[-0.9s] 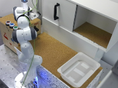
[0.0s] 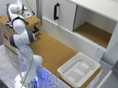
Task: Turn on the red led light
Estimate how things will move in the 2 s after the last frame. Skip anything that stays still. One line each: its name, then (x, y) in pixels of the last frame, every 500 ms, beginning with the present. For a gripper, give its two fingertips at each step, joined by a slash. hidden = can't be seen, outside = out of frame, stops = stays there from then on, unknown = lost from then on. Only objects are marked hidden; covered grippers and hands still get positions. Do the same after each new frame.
robot gripper: (21, 27)/(21, 27) (12, 21)/(12, 21) (4, 19)/(4, 19) (4, 21)/(4, 21) (7, 20)/(7, 20)

